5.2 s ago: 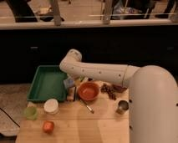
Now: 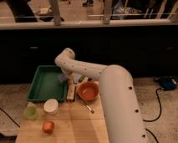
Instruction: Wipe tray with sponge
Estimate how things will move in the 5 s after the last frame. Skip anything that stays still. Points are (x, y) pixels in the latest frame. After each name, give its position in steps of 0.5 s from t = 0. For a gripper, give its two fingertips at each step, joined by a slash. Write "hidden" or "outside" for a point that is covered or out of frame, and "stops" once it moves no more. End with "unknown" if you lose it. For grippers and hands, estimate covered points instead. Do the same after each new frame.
blue sponge: (64, 78) (64, 78) (64, 78) (64, 78) (63, 78) (63, 78) (63, 78) (62, 78) (60, 77) (58, 78) (55, 79)
robot's right gripper: (69, 78)/(68, 77) (69, 78)/(68, 77) (69, 78)/(68, 77) (69, 78)/(68, 77) (69, 78)/(68, 77) (69, 78)/(68, 77) (69, 78)/(68, 77) (69, 78)/(68, 77) (66, 76)/(65, 76) (63, 77)/(63, 76) (59, 78)/(58, 77)

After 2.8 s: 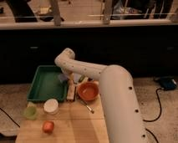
blue sponge: (63, 78) (63, 78) (61, 78) (59, 77) (56, 78) (54, 79) (54, 80) (55, 80) (57, 80) (58, 79) (59, 79)
robot's right gripper: (69, 78)/(68, 77) (69, 78)/(68, 77) (67, 77)/(66, 76) (65, 76)/(64, 76) (61, 77)/(61, 77) (58, 79)/(57, 78) (56, 80)/(55, 79) (52, 81)/(51, 81) (57, 81)/(56, 81) (60, 82)/(59, 81) (64, 81)/(63, 80)

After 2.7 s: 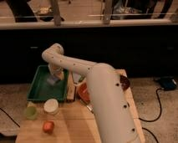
blue sponge: (53, 80) (54, 80) (56, 80) (57, 80) (58, 79) (60, 79) (61, 79) (62, 79) (64, 79) (61, 79) (55, 80)
robot's right gripper: (57, 79)/(56, 79) (55, 80)/(54, 80) (52, 82)/(51, 81) (58, 82)/(57, 81) (63, 81)/(62, 81) (66, 80)/(65, 79) (68, 79)/(67, 78) (69, 78)/(68, 77) (69, 78)/(68, 77) (63, 77)/(62, 77) (58, 79)/(57, 79)

